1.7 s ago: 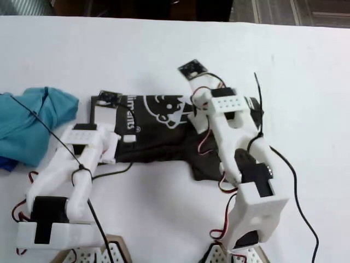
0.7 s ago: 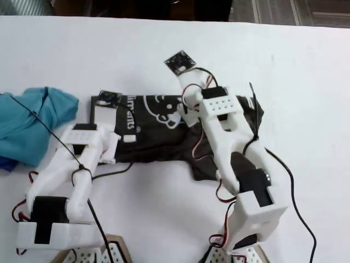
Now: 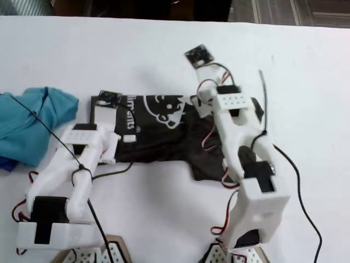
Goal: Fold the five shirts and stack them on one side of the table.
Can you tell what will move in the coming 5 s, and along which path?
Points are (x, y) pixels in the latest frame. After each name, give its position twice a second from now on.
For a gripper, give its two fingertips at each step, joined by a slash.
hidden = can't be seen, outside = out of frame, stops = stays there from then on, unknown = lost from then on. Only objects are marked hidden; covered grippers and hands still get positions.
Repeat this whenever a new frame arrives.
black shirt with white bear print: (178, 133) (178, 133) (178, 133) (178, 133) (178, 133) (178, 132) (175, 127) stops
right gripper: (211, 108)/(207, 110) (237, 122)/(232, 123) (254, 132)/(249, 133) (236, 126)/(231, 128) (224, 150)/(217, 154) (218, 169)/(210, 173) (226, 146)/(223, 149) (228, 127)/(224, 130) (223, 124)/(219, 127) (217, 127)/(213, 130) (214, 119)/(206, 122)

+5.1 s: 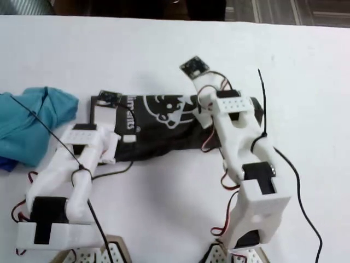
left gripper: (106, 144)/(101, 144) (106, 144)/(101, 144) (106, 144)/(101, 144) (108, 144)/(102, 143) (112, 144)/(107, 142) (107, 142)/(103, 141) (96, 133)/(91, 132) (85, 122)/(78, 118) (88, 126)/(78, 115) (92, 130)/(83, 115) (96, 129)/(87, 114)
right gripper: (213, 117)/(205, 121) (215, 117)/(210, 120) (245, 122)/(240, 123) (257, 129)/(253, 129) (245, 139)/(240, 140) (249, 142)/(244, 143) (255, 141)/(250, 141) (270, 140)/(265, 140) (290, 151)/(285, 150) (290, 152)/(285, 151) (285, 157)/(280, 156)

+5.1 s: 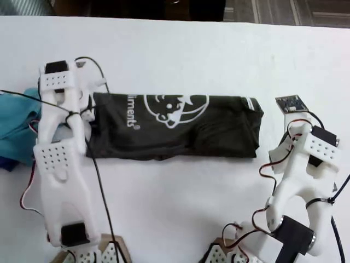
black shirt with white bear print: (174, 127) (174, 127) (174, 127) (174, 127) (174, 127) (175, 127) (178, 127) (187, 125) (195, 124) (202, 126) (203, 126)
left gripper: (96, 129)/(87, 114) (98, 126)/(91, 115) (99, 123)/(94, 117) (97, 116)/(93, 111) (95, 110)/(91, 106) (101, 116)/(96, 112) (114, 115)/(110, 111) (147, 108)/(143, 105) (180, 101)/(177, 98) (211, 109)/(207, 106) (223, 113)/(213, 105)
right gripper: (284, 159)/(279, 158) (280, 166)/(275, 166) (275, 174)/(270, 173) (273, 176)/(268, 176) (273, 176)/(268, 176) (273, 176)/(268, 176) (275, 177)/(270, 177) (285, 178)/(280, 177) (294, 179)/(290, 177) stops

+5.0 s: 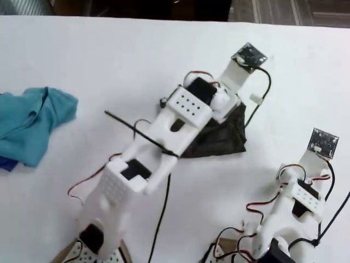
left gripper: (223, 113)/(213, 105) (208, 96)/(198, 91) (97, 82)/(86, 81) (86, 128)/(76, 128) (76, 166)/(68, 166) stops
right gripper: (296, 180)/(291, 178) (296, 180)/(291, 178) (293, 179)/(288, 176) (281, 168)/(276, 166) (259, 150)/(254, 150) (200, 105)/(195, 107) (186, 104)/(181, 107) (210, 112)/(205, 114) (194, 117)/(189, 119) (191, 123)/(186, 125) (217, 131)/(212, 133)

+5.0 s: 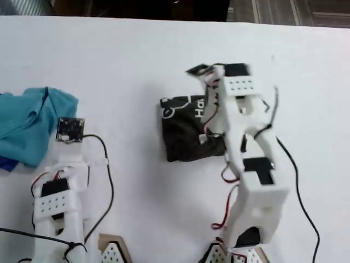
right gripper: (217, 131)/(212, 133) (226, 135)/(222, 136) (236, 138)/(231, 139) (241, 141)/(236, 142) (240, 150)/(235, 151) (250, 102)/(244, 102) (248, 107)/(236, 108) (247, 105)/(233, 106) (245, 99)/(232, 101) (238, 104)/(231, 105) (241, 99)/(236, 101)

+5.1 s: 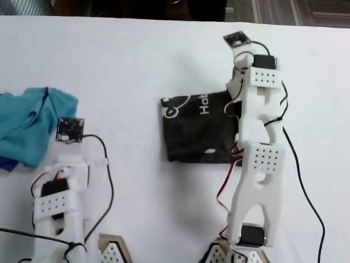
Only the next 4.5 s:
black shirt with white bear print: (206, 128) (209, 119) (209, 120) (208, 122) stops
right gripper: (242, 98)/(237, 99) (244, 82)/(239, 84) (249, 79)/(240, 81) (227, 101)/(218, 103) (190, 134)/(185, 138) (199, 142)/(194, 146) (185, 152)/(180, 156) (200, 148)/(195, 151) (239, 141)/(234, 142) (256, 144)/(252, 145)

